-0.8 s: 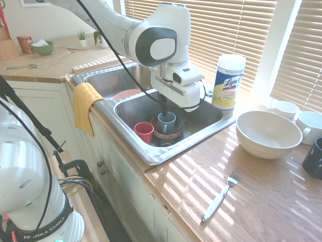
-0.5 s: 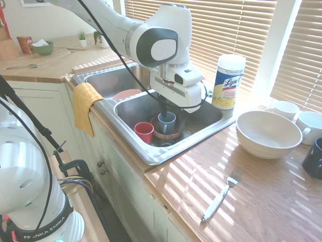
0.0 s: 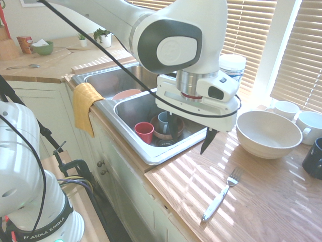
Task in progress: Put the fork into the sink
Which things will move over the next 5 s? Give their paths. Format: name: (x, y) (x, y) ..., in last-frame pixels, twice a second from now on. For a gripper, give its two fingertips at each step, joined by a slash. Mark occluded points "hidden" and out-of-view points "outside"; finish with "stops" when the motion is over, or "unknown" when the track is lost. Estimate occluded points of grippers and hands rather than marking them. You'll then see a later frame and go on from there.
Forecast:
silver fork: (223, 194) (223, 194) (223, 194) (223, 194) (221, 192) (219, 190) (219, 187) (224, 169) (205, 142) (184, 114) (177, 124)
gripper: (203, 149)/(178, 138) (220, 189)/(191, 171) (223, 201)/(196, 183) (222, 204)/(196, 185) (218, 202)/(195, 185) (213, 199)/(199, 188) (216, 199)/(209, 194) (221, 180)/(220, 179) (197, 117)/(196, 116) (178, 106)/(178, 106) (175, 128)/(174, 127)

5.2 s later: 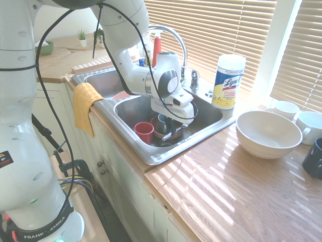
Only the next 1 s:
silver fork: (176, 131) (174, 140) (175, 141)
gripper: (174, 133)/(174, 133) (171, 141)/(171, 140) (174, 135)/(171, 133)

